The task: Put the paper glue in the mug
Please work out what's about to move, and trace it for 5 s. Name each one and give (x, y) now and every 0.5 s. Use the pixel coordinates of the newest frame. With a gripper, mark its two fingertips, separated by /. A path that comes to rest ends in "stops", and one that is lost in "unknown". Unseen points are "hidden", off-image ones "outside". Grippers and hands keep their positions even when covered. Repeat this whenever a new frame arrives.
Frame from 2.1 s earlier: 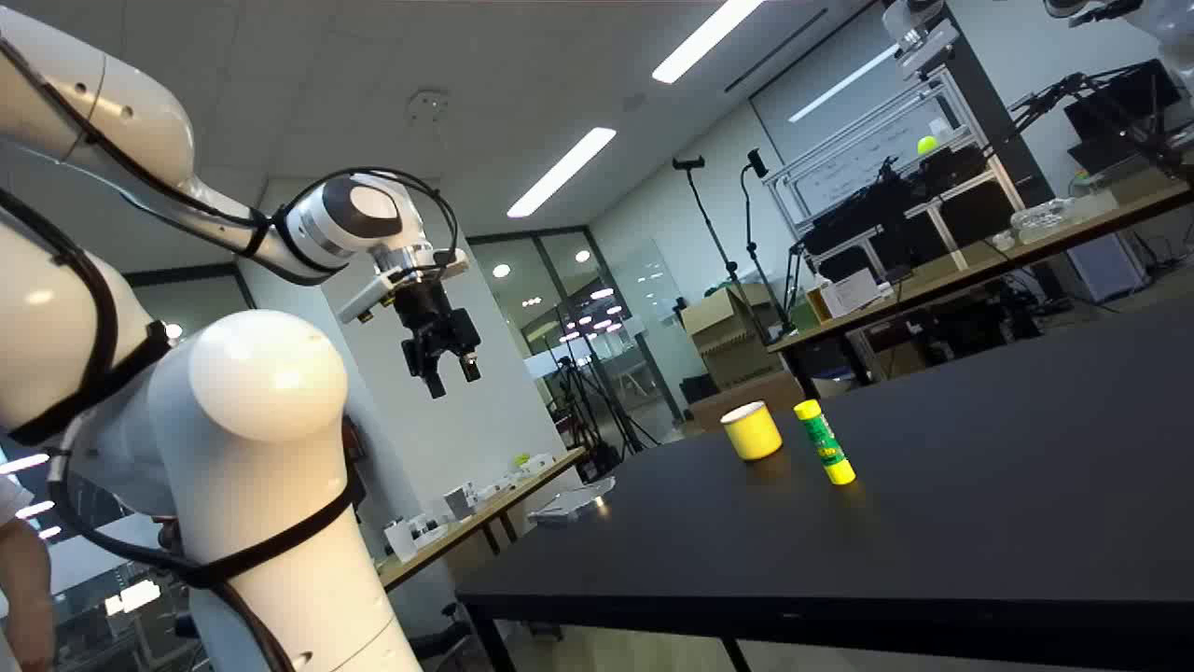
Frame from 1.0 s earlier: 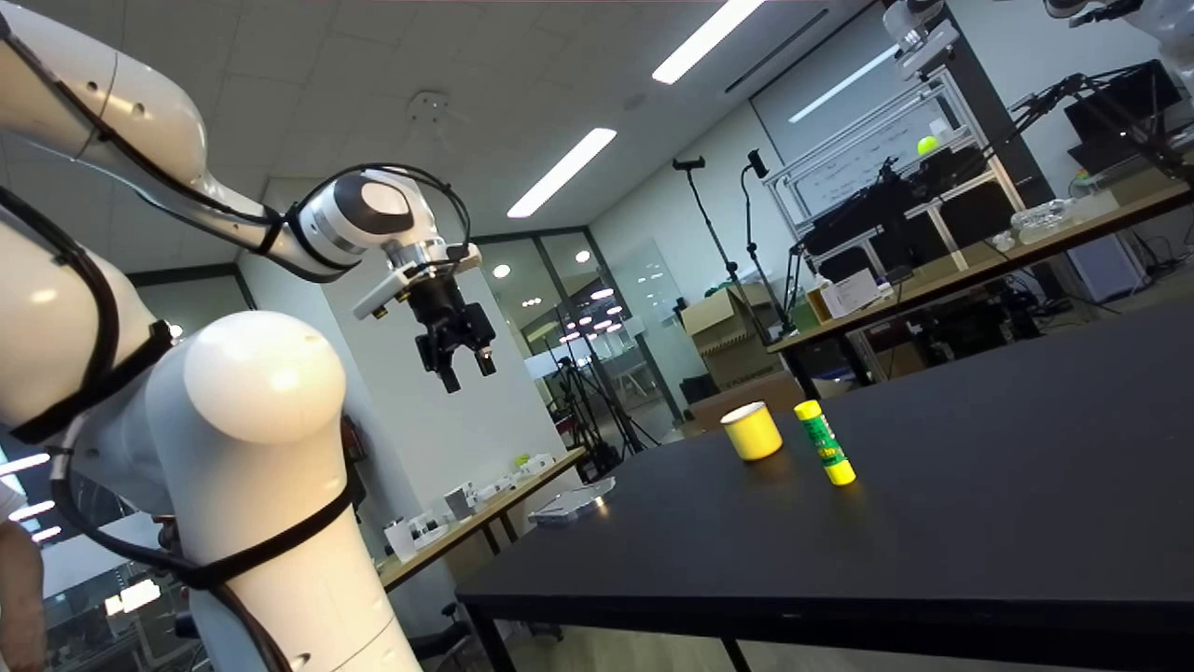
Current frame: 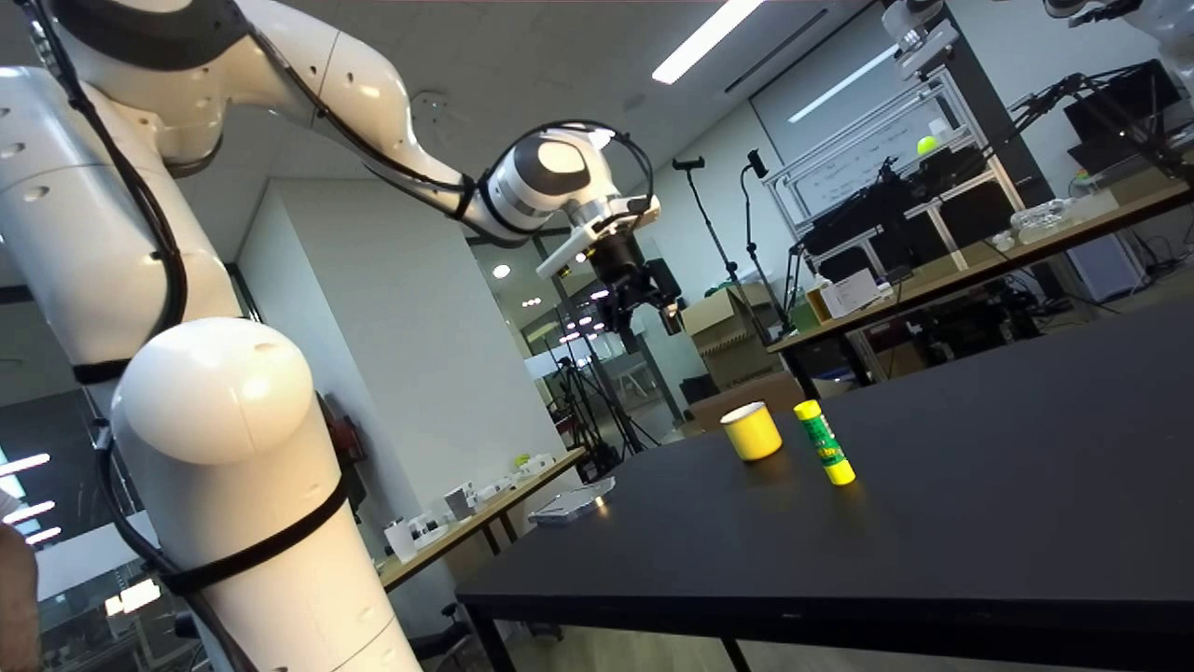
gripper: (673, 333)/(635, 351) (732, 320)/(694, 338) (742, 318)/(706, 335) (768, 321)/(730, 336) (801, 362)/(762, 375) (825, 381)/(786, 393) (832, 404)/(792, 413) (825, 421)/(798, 426) (810, 428)/(805, 429) (785, 407)/(776, 410) (792, 401)/(765, 411)

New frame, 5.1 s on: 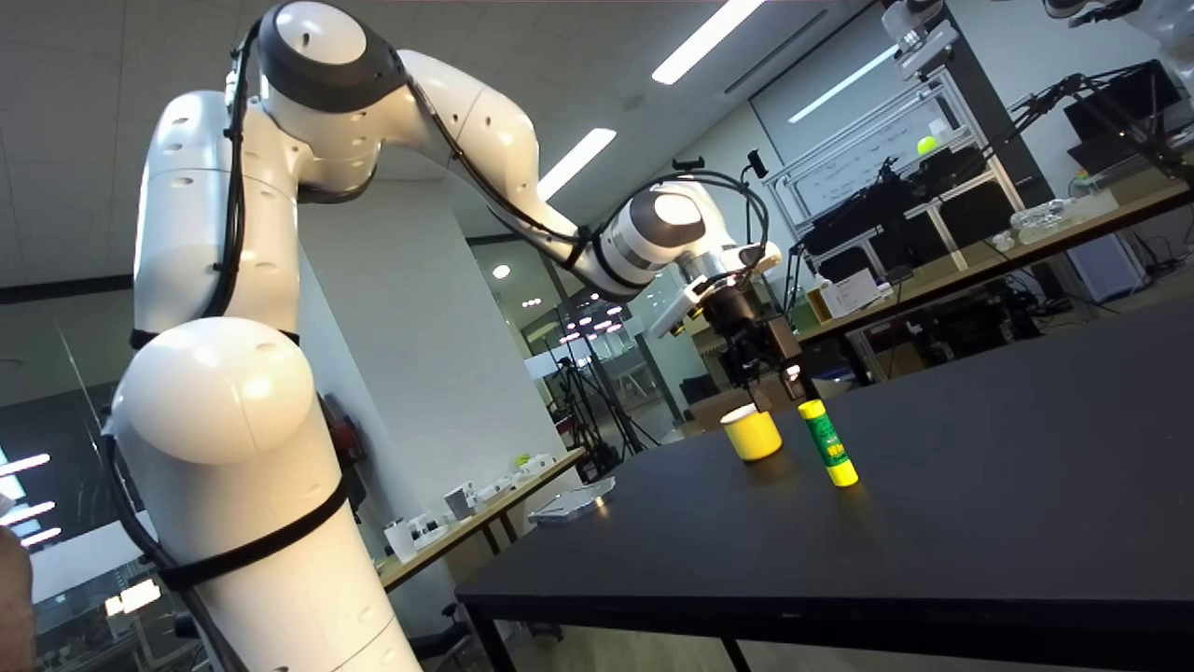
green and yellow glue stick: (828, 444) (828, 444) (830, 444) (828, 436) (805, 405) (761, 370) (752, 374) (756, 369) (770, 351) (757, 351) (738, 371)
gripper: (799, 397)/(768, 409) (836, 393)/(797, 406) (844, 418)/(807, 428) (835, 428)/(819, 432) (804, 388)/(790, 392) (749, 359)/(736, 365) (743, 364)/(730, 370) (750, 361)/(737, 367) (774, 334)/(761, 341) (755, 339)/(744, 345) (733, 361)/(721, 366)

